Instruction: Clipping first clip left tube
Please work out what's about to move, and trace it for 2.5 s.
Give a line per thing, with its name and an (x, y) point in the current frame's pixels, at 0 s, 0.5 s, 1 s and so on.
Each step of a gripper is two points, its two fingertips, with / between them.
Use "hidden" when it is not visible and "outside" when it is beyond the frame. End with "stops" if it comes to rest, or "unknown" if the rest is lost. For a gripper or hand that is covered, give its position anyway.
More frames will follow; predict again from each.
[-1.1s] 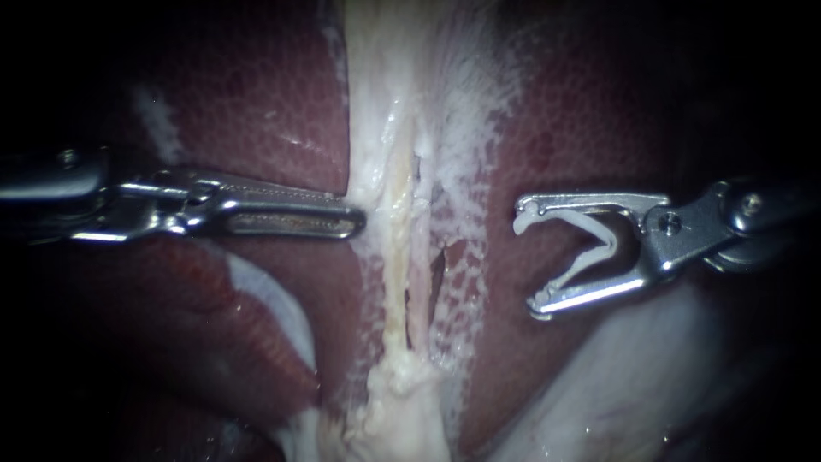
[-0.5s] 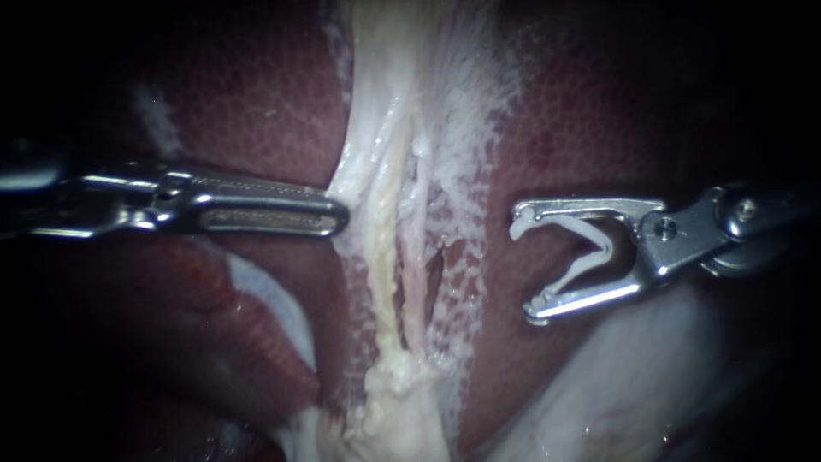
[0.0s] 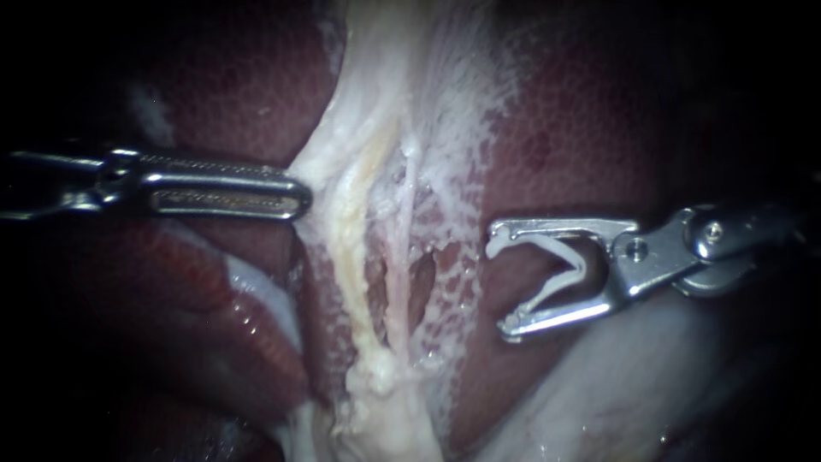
white surgical clip: (541, 276) (480, 308) (434, 325) (404, 342) (387, 353) (370, 364)
right gripper: (490, 230)/(502, 338) (433, 265)/(441, 364) (392, 284)/(396, 378) (364, 305)/(368, 394) (346, 321)/(354, 406) (328, 337)/(340, 419)

